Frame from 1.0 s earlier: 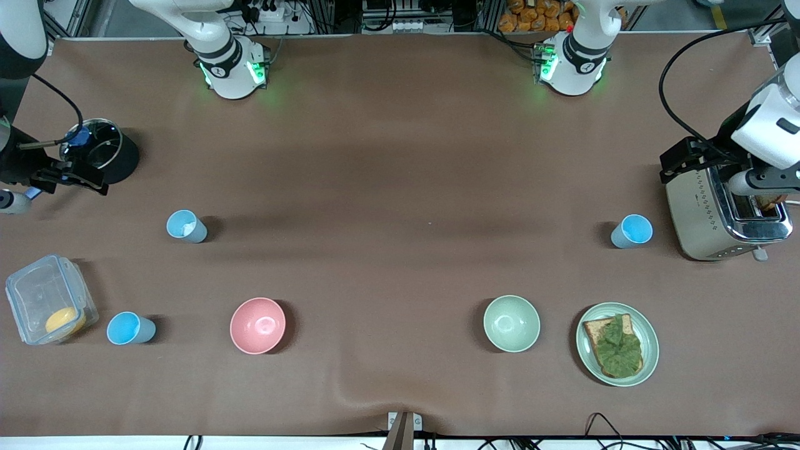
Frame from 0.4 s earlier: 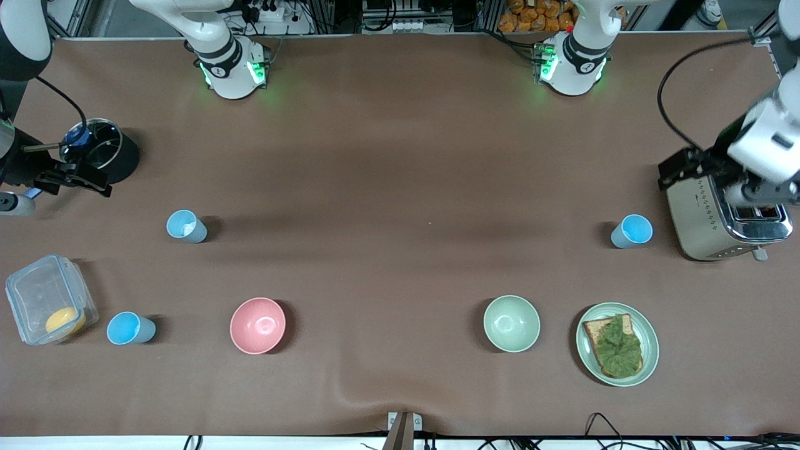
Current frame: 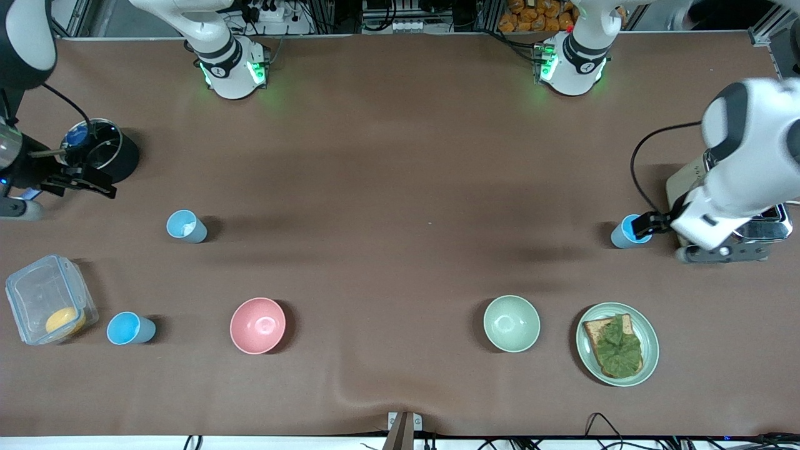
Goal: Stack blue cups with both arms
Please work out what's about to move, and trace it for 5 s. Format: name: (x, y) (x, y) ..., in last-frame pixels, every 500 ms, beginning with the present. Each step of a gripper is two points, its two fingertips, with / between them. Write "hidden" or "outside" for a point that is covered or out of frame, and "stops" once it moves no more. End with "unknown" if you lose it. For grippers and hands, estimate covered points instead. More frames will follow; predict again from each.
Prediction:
pale blue cup: (186, 226) (186, 226) (186, 226) (186, 228) (185, 230) (195, 230) (231, 225) (268, 220) (333, 214) (352, 216) (351, 218)
bright blue cup: (631, 231) (631, 231) (631, 231) (630, 231) (629, 231) (625, 232) (609, 235) (593, 239) (553, 225) (516, 213) (464, 207)
robot's left gripper: (638, 235)/(683, 233) (639, 238)/(679, 235) (645, 233)/(682, 230) (636, 231)/(670, 229) (633, 231)/(659, 229) (640, 237)/(642, 237) (634, 247)/(635, 247) (613, 241)/(614, 241) (572, 224)/(573, 224) (531, 210)/(532, 210) (488, 199)/(489, 198)
robot's right gripper: (66, 192)/(113, 194) (80, 214)/(120, 215) (120, 231)/(155, 231) (139, 233)/(172, 234) (155, 231)/(177, 231) (168, 229)/(170, 229) (177, 223)/(178, 223) (249, 216)/(250, 216) (328, 206)/(329, 206) (343, 209)/(345, 210) (327, 210)/(352, 220)

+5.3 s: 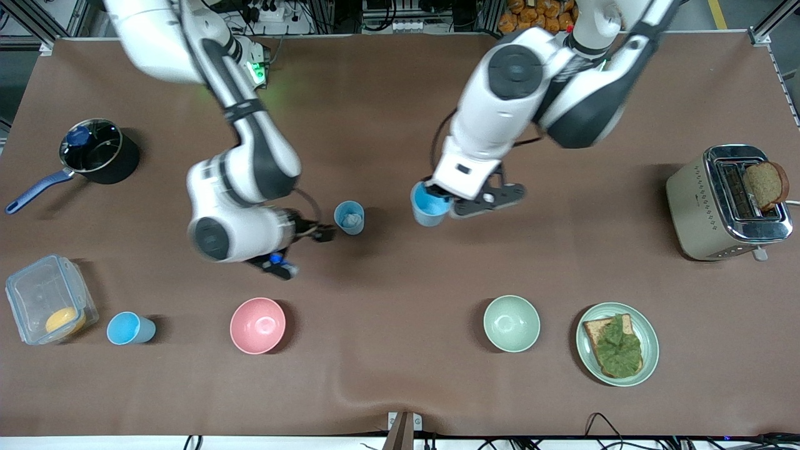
bright blue cup: (430, 204) (382, 202) (340, 203) (343, 209) stops
robot's left gripper: (445, 197)/(446, 197) (376, 189)/(377, 189) (350, 191)/(351, 191) (352, 198)/(353, 197) (354, 210)/(374, 202) (494, 219)/(542, 209) (594, 211)/(645, 208) (634, 194)/(688, 193) (637, 181)/(691, 181) (649, 147)/(703, 143) (638, 144)/(690, 141)
robot's right gripper: (298, 214)/(330, 227) (200, 230)/(236, 236) (133, 237)/(171, 235) (103, 206)/(145, 203) (76, 180)/(118, 191) (68, 177)/(112, 184) (65, 162)/(110, 169) stops

